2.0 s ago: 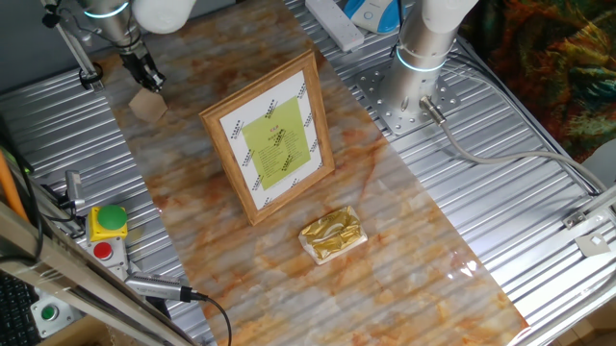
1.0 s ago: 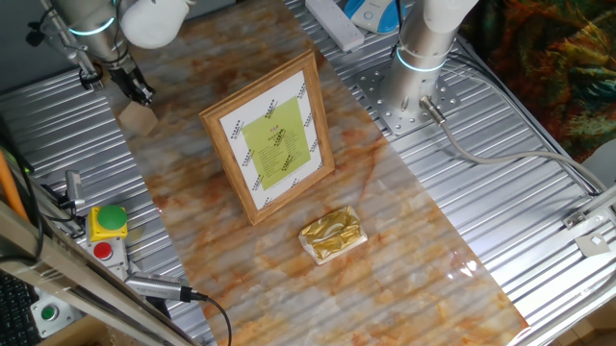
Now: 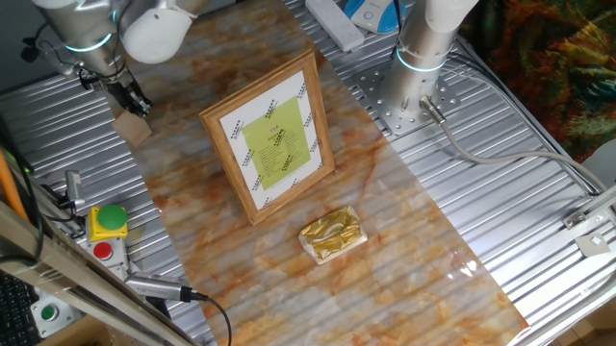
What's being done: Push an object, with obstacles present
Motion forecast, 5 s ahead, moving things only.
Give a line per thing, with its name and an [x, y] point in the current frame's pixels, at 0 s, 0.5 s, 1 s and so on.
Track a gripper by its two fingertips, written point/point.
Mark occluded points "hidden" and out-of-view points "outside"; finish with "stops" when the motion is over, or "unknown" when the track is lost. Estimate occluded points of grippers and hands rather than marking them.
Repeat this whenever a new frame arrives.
gripper: [143, 119]/[143, 119] [143, 104]/[143, 104] [140, 100]/[140, 100] [134, 102]/[134, 102] [127, 106]/[127, 106] [123, 108]/[123, 108] [124, 110]/[124, 110] [122, 114]/[122, 114] [123, 117]/[123, 117] [123, 120]/[123, 120] [124, 123]/[124, 123]

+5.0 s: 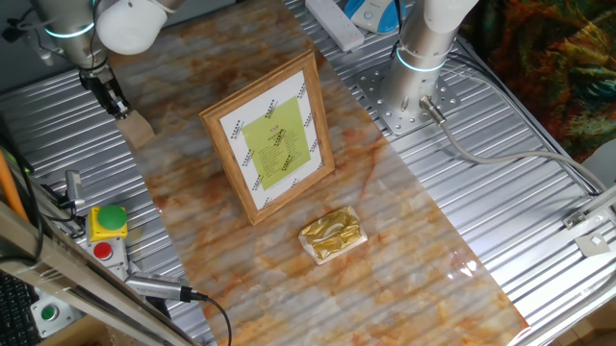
wooden cube: [135, 129] [137, 131] [140, 135] [141, 136] [146, 142] [150, 147] stops
gripper: [124, 124]/[124, 124] [125, 128]/[125, 128] [127, 131]/[127, 131] [129, 135]/[129, 135] [133, 142]/[133, 142] [135, 149]/[135, 149] [136, 149]/[136, 149] [133, 135]/[133, 135] [141, 128]/[141, 128] [145, 127]/[145, 127] [154, 129]/[154, 129]

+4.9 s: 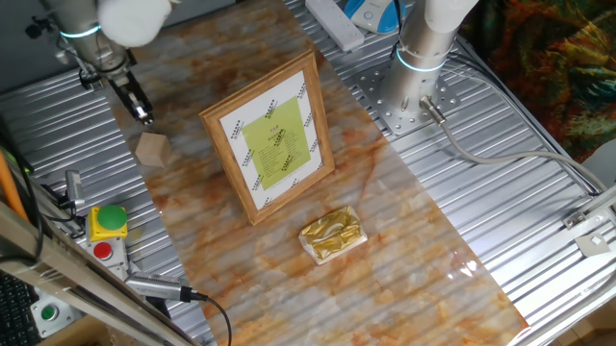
wooden cube: [153, 150] [153, 150] [153, 150] [153, 150] [153, 150] [153, 150] [153, 150] [153, 150] [153, 150] [151, 157] [149, 164]
gripper: [152, 128]/[152, 128] [155, 131]/[155, 131] [163, 133]/[163, 133] [165, 133]/[165, 133] [165, 134]/[165, 134] [165, 134]/[165, 134] [162, 134]/[162, 134] [158, 134]/[158, 134] [155, 136]/[155, 136] [155, 144]/[155, 144] [152, 150]/[152, 150]

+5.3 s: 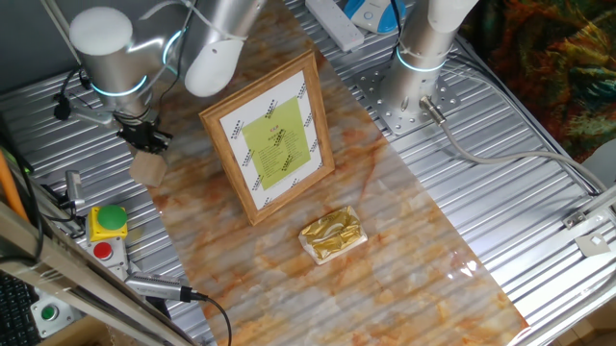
wooden cube: [148, 168] [145, 174] [144, 177] [143, 180] [141, 183] [141, 183] [141, 183] [141, 183] [141, 183] [143, 183] [148, 185]
gripper: [152, 155]/[152, 155] [149, 161]/[149, 161] [150, 166]/[150, 166] [152, 170]/[152, 170] [148, 163]/[148, 163] [140, 155]/[140, 155] [131, 156]/[131, 156] [125, 163]/[125, 163] [122, 169]/[122, 169] [127, 175]/[127, 175] [132, 181]/[132, 181]

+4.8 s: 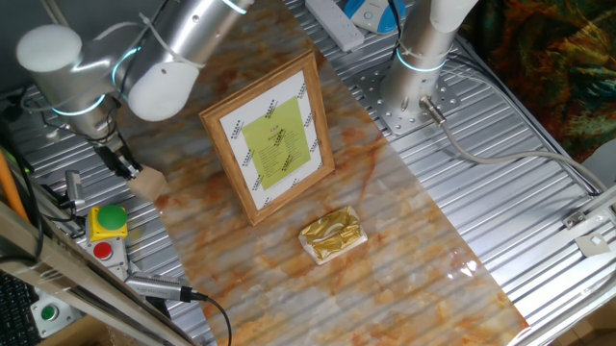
wooden cube: [146, 184] [150, 187] [155, 190] [161, 195] [164, 198] [165, 198] [165, 198] [165, 198] [165, 198] [165, 200] [167, 203]
gripper: [131, 180]/[131, 180] [134, 183]/[134, 183] [138, 188]/[138, 188] [144, 193]/[144, 193] [146, 195]/[146, 195] [136, 186]/[136, 186] [140, 181]/[140, 181] [150, 180]/[150, 180] [156, 181]/[156, 181] [157, 183]/[157, 183] [157, 187]/[157, 187]

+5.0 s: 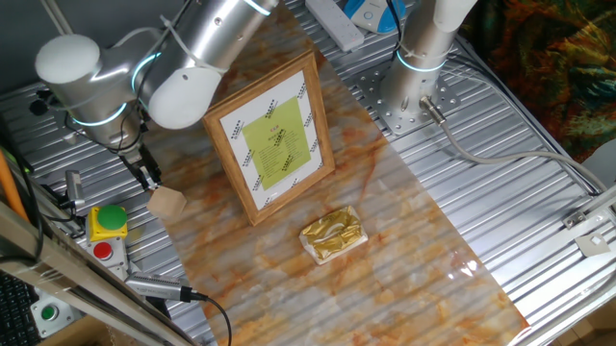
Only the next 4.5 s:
wooden cube: [167, 203] [168, 206] [168, 210] [167, 214] stops
gripper: [158, 186]/[158, 186] [159, 188]/[159, 188] [157, 193]/[157, 193] [154, 198]/[154, 198] stops

